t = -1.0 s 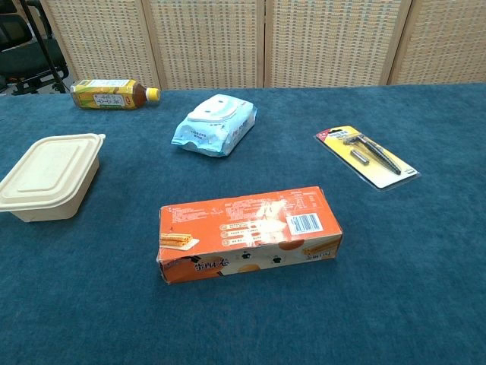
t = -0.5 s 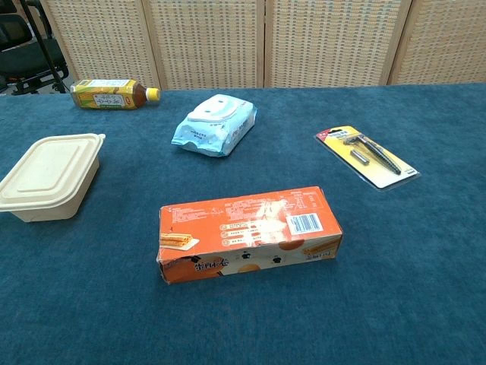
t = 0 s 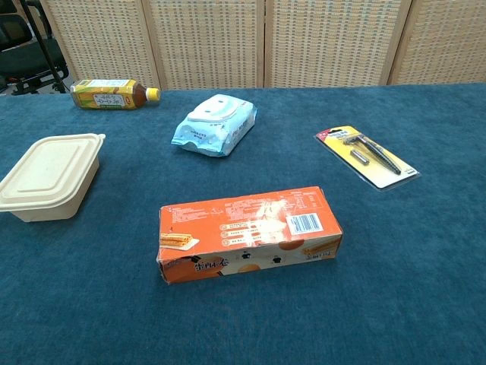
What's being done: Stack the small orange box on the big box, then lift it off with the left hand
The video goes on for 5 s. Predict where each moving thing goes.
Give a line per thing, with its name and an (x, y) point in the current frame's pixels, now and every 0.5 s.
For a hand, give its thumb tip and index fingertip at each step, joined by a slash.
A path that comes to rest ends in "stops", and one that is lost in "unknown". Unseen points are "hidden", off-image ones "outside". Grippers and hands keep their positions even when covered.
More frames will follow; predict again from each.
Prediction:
small orange and blue box: hidden hidden (484, 214) (414, 179) (273, 193) (215, 217) (215, 217) (215, 217) (215, 217) (215, 217) (216, 212)
left robot hand: outside outside outside outside outside outside outside outside (51, 217)/(84, 107) (158, 249)/(198, 141) (208, 246)/(227, 168)
right robot hand: outside outside outside (434, 212)/(371, 141) (269, 222)/(223, 165) (200, 263)/(166, 183) (298, 122)/(281, 31) outside outside outside outside

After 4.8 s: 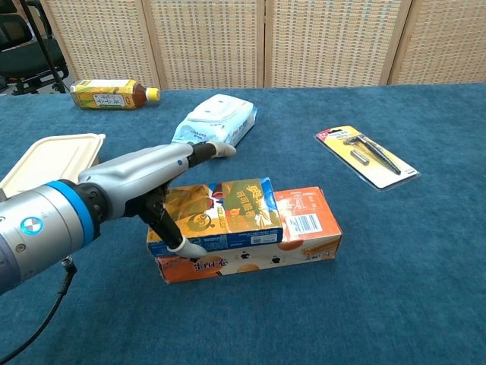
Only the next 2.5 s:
small orange and blue box: (215, 217) (219, 206) (125, 191) (11, 259) (8, 252) (17, 259)
left robot hand: (205, 252)/(234, 152) (212, 237)/(217, 192) (114, 225)/(126, 177) outside outside (0, 266)/(7, 179)

